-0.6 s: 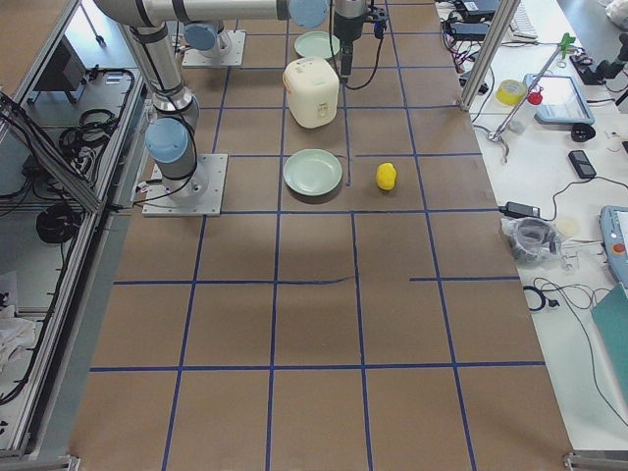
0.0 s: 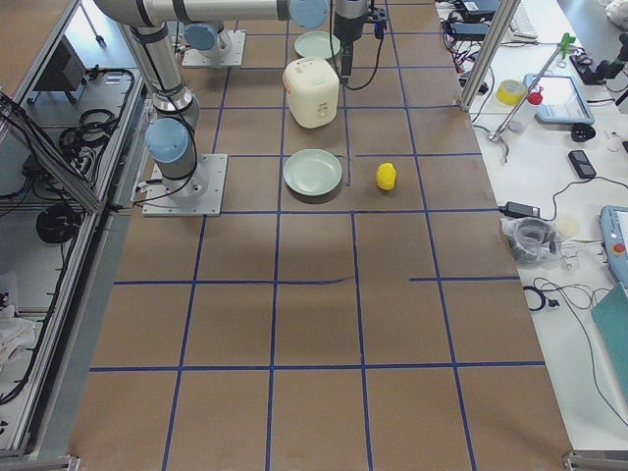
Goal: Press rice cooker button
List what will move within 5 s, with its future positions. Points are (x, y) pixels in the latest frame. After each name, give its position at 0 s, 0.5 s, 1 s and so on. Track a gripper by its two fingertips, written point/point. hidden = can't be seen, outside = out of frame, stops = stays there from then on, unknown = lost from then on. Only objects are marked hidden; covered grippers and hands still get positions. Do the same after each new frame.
robot gripper: (344, 82)/(344, 80) (344, 82)/(344, 80) (344, 82)/(344, 80) (344, 82)/(344, 80) (344, 82)/(344, 80) (344, 81)/(344, 79) (343, 79)/(343, 77) (341, 74)/(341, 73) (336, 68)/(336, 66) (330, 68)/(330, 66) (326, 73)/(326, 71)

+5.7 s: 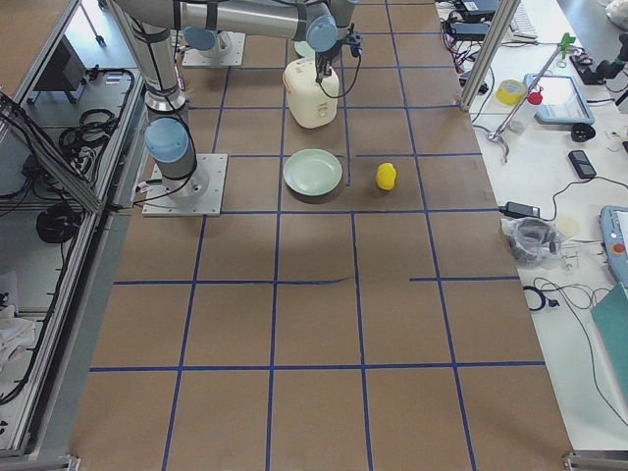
cream rice cooker: (311, 92) (311, 92) (311, 92) (311, 92) (311, 90) (311, 88) (310, 83) (309, 75) stops
robot gripper: (319, 82)/(319, 80) (318, 82)/(318, 80) (318, 83)/(318, 81) (318, 83)/(318, 81) (324, 75)/(324, 73) (331, 66)/(331, 64) (342, 65)/(342, 63) (357, 70)/(357, 68) (358, 75)/(358, 73) (357, 81)/(357, 79) (355, 83)/(355, 81)

